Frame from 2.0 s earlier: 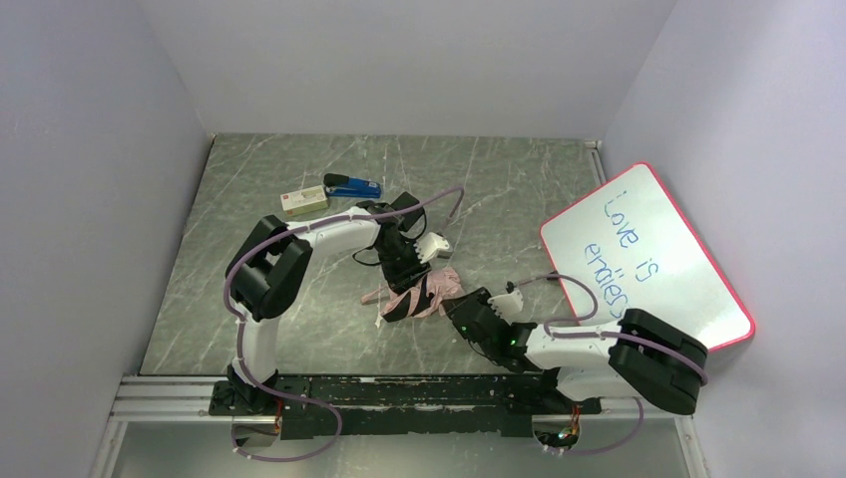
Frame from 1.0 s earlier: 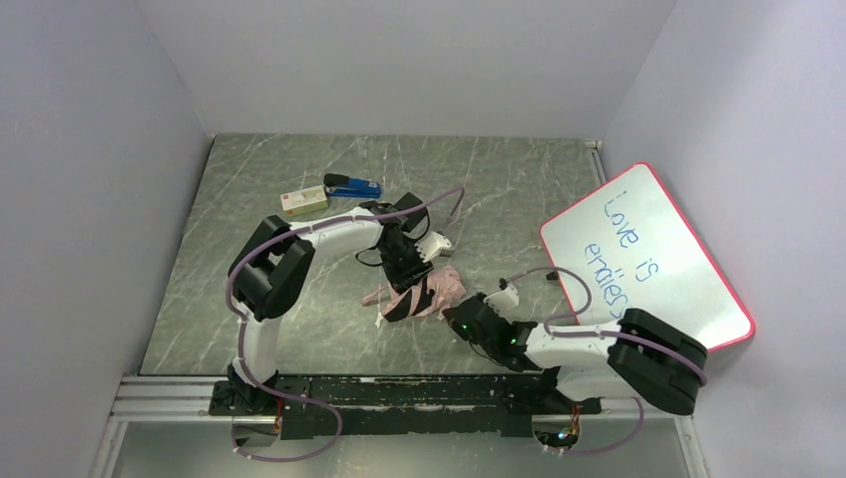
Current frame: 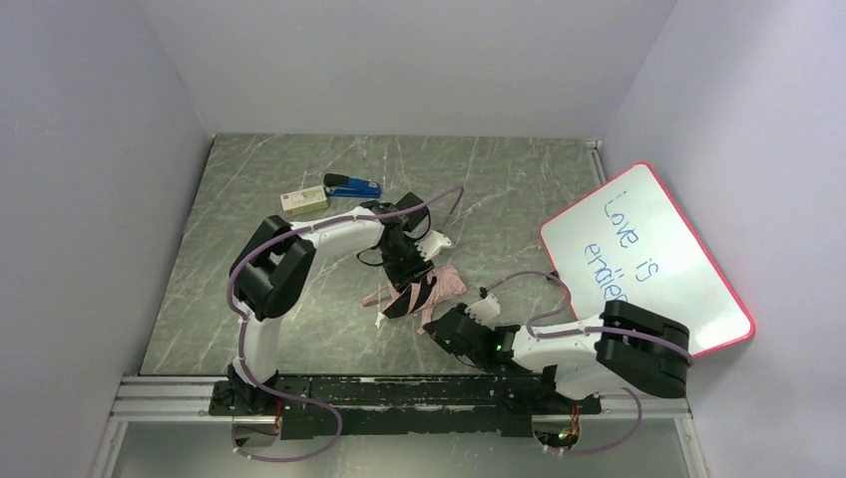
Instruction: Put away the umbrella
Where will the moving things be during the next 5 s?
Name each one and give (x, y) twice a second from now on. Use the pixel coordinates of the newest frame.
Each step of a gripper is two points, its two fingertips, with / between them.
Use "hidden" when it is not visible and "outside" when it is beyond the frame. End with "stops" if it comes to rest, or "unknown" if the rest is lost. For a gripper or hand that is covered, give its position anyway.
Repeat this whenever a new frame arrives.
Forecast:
robot's right gripper: (426, 328)/(427, 328) (446, 337)/(446, 338) (447, 333)/(448, 333) (448, 335)/(448, 335) (449, 343)/(450, 343) (459, 348)/(469, 356) (489, 313)/(504, 322) (514, 271)/(536, 280) (504, 209)/(529, 210) (464, 232)/(476, 220) (444, 268)/(446, 249)

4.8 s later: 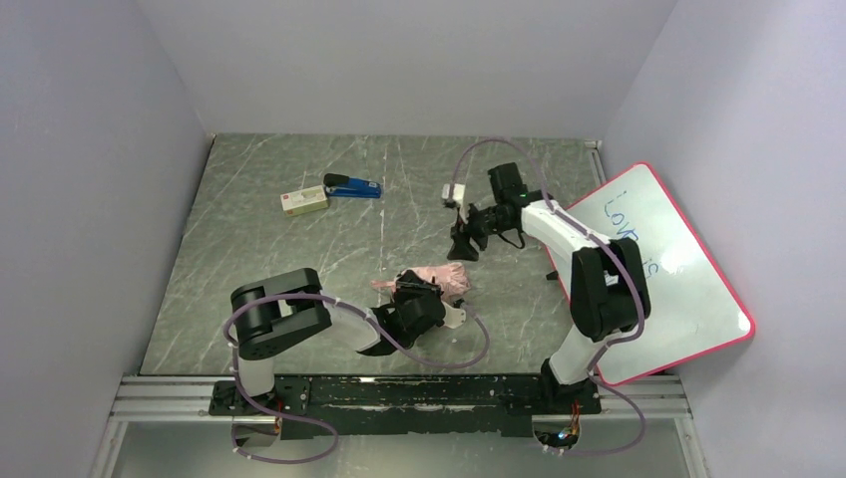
robot's left gripper: (411, 272)/(411, 283) (410, 274)/(410, 284) (409, 275)/(410, 284) (409, 275)/(410, 284) (409, 275)/(409, 284) (408, 275)/(408, 284) (394, 263)/(398, 287) (333, 237)/(346, 257) (382, 227)/(391, 252) (393, 257)/(397, 285) (404, 260)/(407, 288)
robot's right gripper: (448, 256)/(451, 238) (440, 274)/(440, 254) (438, 273)/(437, 254) (440, 286)/(439, 266) (439, 285)/(438, 273) (436, 286)/(436, 275) stops

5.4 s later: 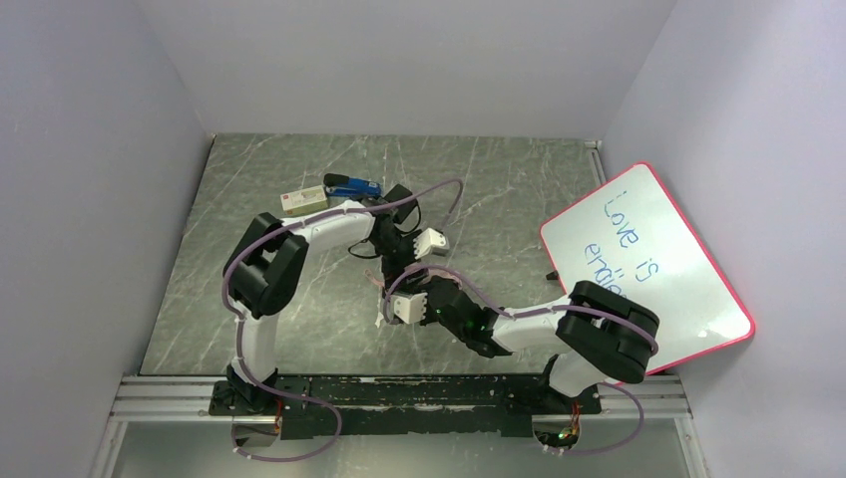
robot's right gripper: (432, 289)/(433, 279) (433, 289)/(434, 279) (432, 293)/(434, 280) (439, 300)/(448, 281) (458, 283)/(479, 283) (469, 305)/(483, 316) (446, 312)/(454, 327) (437, 307)/(442, 321) (439, 308)/(442, 317) (442, 302)/(444, 311) (455, 289)/(456, 299)

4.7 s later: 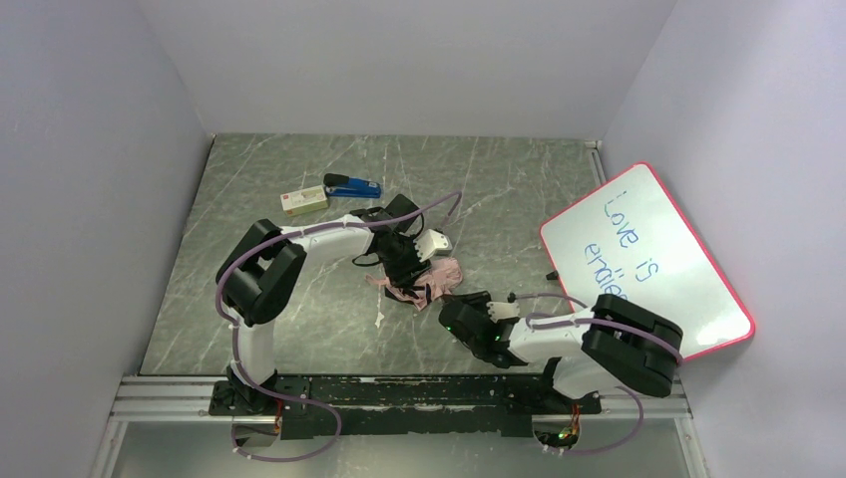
robot's right gripper: (446, 297)/(449, 306) (457, 283)/(457, 294) (460, 283)/(461, 295) (449, 299)/(452, 314) (442, 292)/(445, 307) (451, 282)/(452, 296) (449, 281)/(451, 291) (443, 285)/(446, 291) stops

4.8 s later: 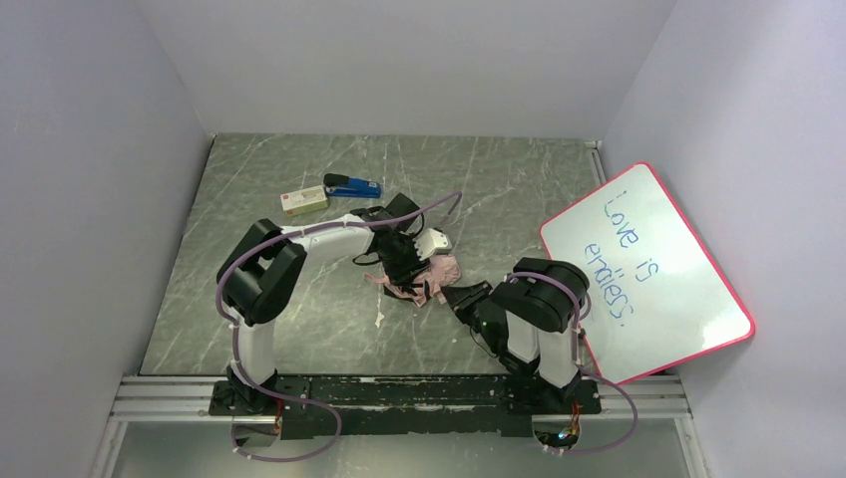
robot's right gripper: (444, 288)/(446, 291) (443, 288)/(445, 291) (441, 291)/(443, 294) (442, 293)/(442, 293) (438, 288)/(438, 288) (457, 307)/(457, 307) (450, 301)/(450, 301) (445, 295)/(445, 295) (443, 283)/(444, 283) (439, 271)/(440, 271) (438, 264)/(438, 265)

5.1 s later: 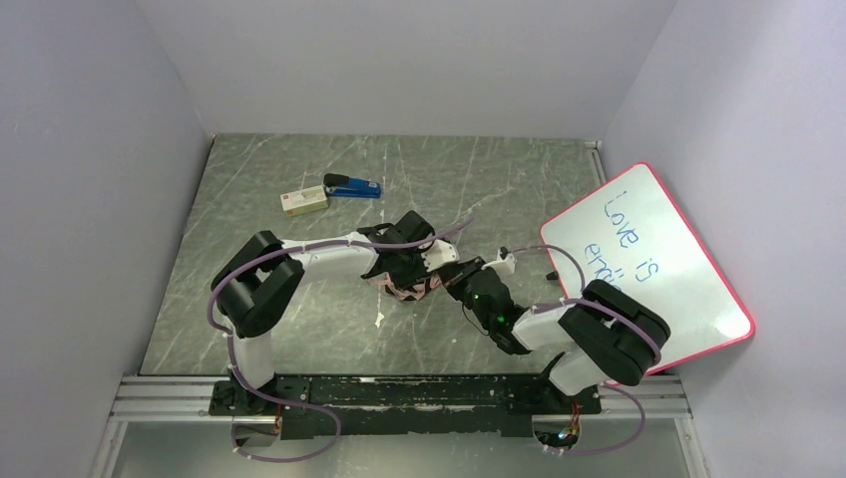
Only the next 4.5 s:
robot's left gripper: (407, 272)/(411, 285) (407, 270)/(411, 283) (406, 269)/(410, 281) (406, 268)/(410, 281) (406, 268)/(410, 281) (406, 268)/(410, 280) (403, 264)/(407, 278) (389, 237)/(399, 268) (334, 188)/(363, 216) (270, 208)/(313, 217)
robot's right gripper: (438, 263)/(438, 263) (434, 256)/(437, 259) (433, 250)/(436, 255) (431, 249)/(432, 251) (443, 252)/(443, 253) (463, 256)/(464, 257) (485, 265)/(487, 266) (487, 272)/(492, 275) (480, 241)/(511, 250) (488, 237)/(530, 240)

